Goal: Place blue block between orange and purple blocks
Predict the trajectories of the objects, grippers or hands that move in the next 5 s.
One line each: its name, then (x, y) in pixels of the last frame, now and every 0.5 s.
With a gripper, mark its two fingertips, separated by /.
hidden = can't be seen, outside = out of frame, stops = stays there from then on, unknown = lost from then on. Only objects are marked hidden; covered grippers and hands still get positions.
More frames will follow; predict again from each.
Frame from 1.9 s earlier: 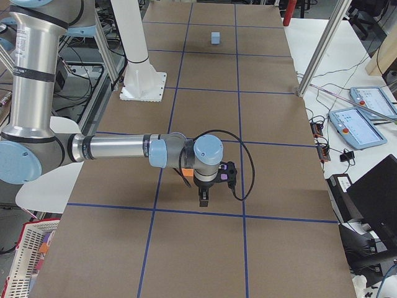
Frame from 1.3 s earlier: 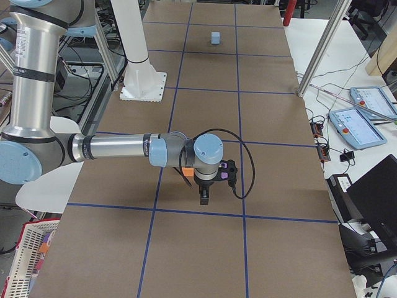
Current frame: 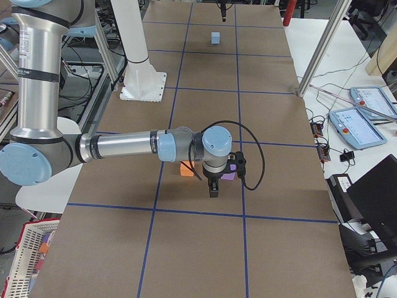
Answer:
light blue block: (215, 38) (215, 38) (215, 38) (215, 38) (215, 38) (218, 40) (220, 43) (223, 46) (224, 58) (224, 73) (223, 86)
robot's left gripper: (222, 18)/(222, 24) (219, 28)/(219, 34) (218, 31)/(217, 38) (215, 35)/(214, 42) (214, 38)/(213, 43) (215, 35)/(214, 38) (222, 34)/(222, 38) (221, 50)/(222, 54) (223, 68)/(224, 73) (223, 82)/(224, 87) (221, 85)/(221, 90)
robot's right gripper: (211, 171)/(212, 193) (211, 170)/(213, 192) (211, 170)/(213, 191) (211, 170)/(213, 192) (211, 171)/(213, 192) (211, 170)/(213, 192) (212, 169)/(214, 191) (212, 168)/(215, 189) (214, 166)/(216, 187) stops

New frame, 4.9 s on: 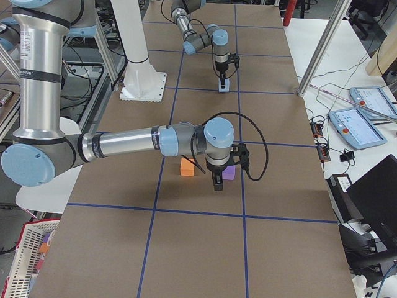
robot's left gripper: (221, 85)/(221, 90) (221, 86)/(221, 91) (223, 80)/(224, 88) (228, 66)/(229, 75) (229, 49)/(228, 57) (230, 30)/(228, 38) (233, 16)/(230, 23) (232, 6)/(228, 13) stops
robot's right gripper: (214, 165)/(217, 186) (214, 163)/(217, 184) (218, 159)/(221, 180) (229, 131)/(233, 152) (238, 85)/(241, 101) (238, 64)/(239, 77) (235, 59)/(236, 70) (235, 65)/(235, 74) (230, 71)/(231, 80) (227, 77)/(228, 86) (224, 81)/(225, 89)

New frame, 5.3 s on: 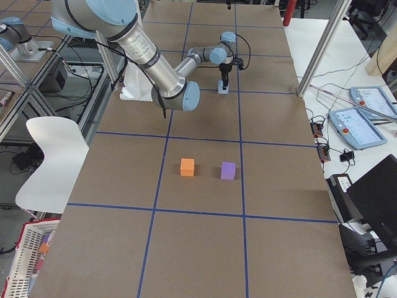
light blue block: (223, 87) (221, 86) (220, 85) (219, 100) (218, 121) (217, 143) (215, 159) (213, 161) (210, 164) (208, 166) (208, 167)
robot's right gripper: (223, 82)/(224, 90) (224, 82)/(225, 87) (222, 77)/(222, 82) (220, 94)/(221, 100) (218, 120)/(220, 127) (217, 145)/(219, 154) (217, 155)/(218, 163) (214, 158)/(216, 167) (211, 159)/(213, 167) (209, 162)/(210, 170) (208, 163)/(210, 171)

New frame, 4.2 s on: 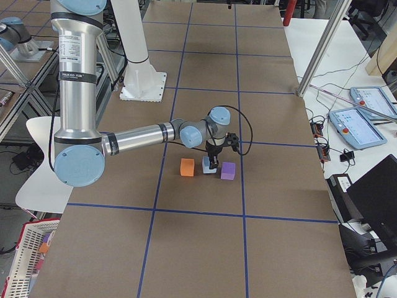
robot's left gripper: (231, 4)/(228, 11) (232, 4)/(228, 11) (232, 4)/(228, 11) (232, 4)/(228, 11) (232, 3)/(228, 10) outside/(226, 1) outside outside stops
robot's right gripper: (210, 160)/(212, 168) (208, 163)/(210, 171) (208, 161)/(210, 171) (210, 154)/(213, 168) (220, 157)/(224, 174) (216, 171)/(222, 191) (209, 181)/(213, 203) (204, 190)/(206, 212) (204, 191)/(205, 213) (206, 188)/(207, 210) (211, 185)/(212, 207)

